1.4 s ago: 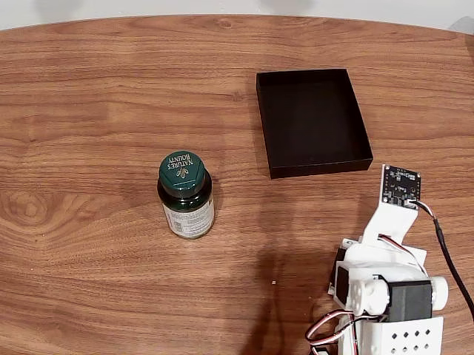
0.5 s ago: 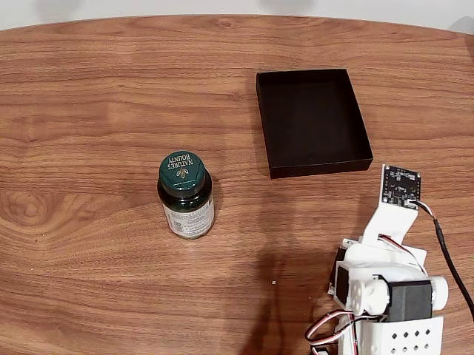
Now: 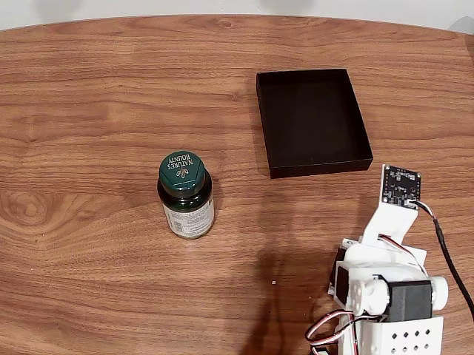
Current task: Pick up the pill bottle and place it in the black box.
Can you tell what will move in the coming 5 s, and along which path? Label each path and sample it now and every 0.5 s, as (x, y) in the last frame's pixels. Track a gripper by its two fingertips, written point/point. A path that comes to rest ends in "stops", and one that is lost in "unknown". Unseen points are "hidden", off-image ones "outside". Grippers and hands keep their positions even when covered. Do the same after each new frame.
gripper: (377, 175)/(377, 175) (377, 175)/(377, 175) (377, 175)/(377, 175) (377, 175)/(377, 175) (368, 175)/(368, 176) (381, 168)/(376, 175) (325, 154)/(323, 159) (255, 146)/(254, 156) (221, 137)/(217, 159) (224, 127)/(212, 159) (235, 119)/(220, 158)

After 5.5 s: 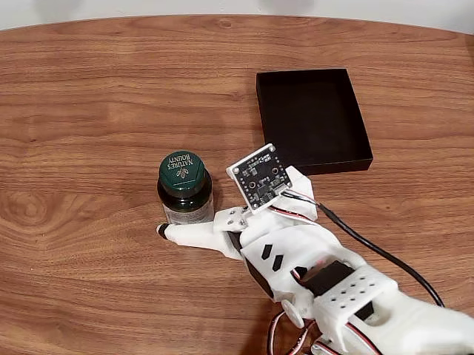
green pill bottle: (186, 195) (186, 195) (186, 192) (186, 180) (181, 169) (212, 135) (277, 107) (309, 94) (333, 83) (331, 80) (315, 87)
gripper: (230, 112)/(219, 143) (223, 124)/(217, 152) (213, 118)/(208, 145) (200, 118)/(196, 137) (191, 121)/(187, 136) (243, 75)/(234, 91) (317, 55)/(303, 67) (353, 48)/(340, 57) (375, 43)/(365, 52) (372, 42)/(362, 51) (349, 49)/(338, 60)

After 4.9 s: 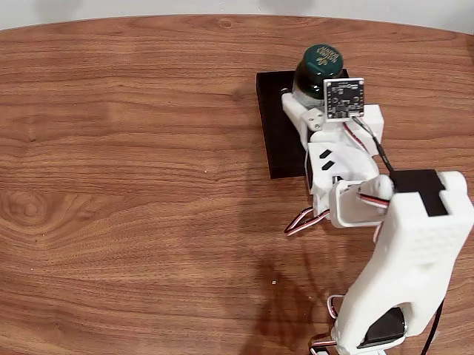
green pill bottle: (317, 86) (310, 93) (305, 96) stops
gripper: (356, 46)/(345, 56) (346, 56)/(335, 66) (345, 56)/(330, 69) (354, 61)/(334, 78) (374, 47)/(351, 61) (410, 48)/(388, 63) (395, 69)/(382, 86) (372, 117)/(370, 126) (356, 165)/(356, 165) (345, 180)/(345, 180) (345, 176)/(345, 179)

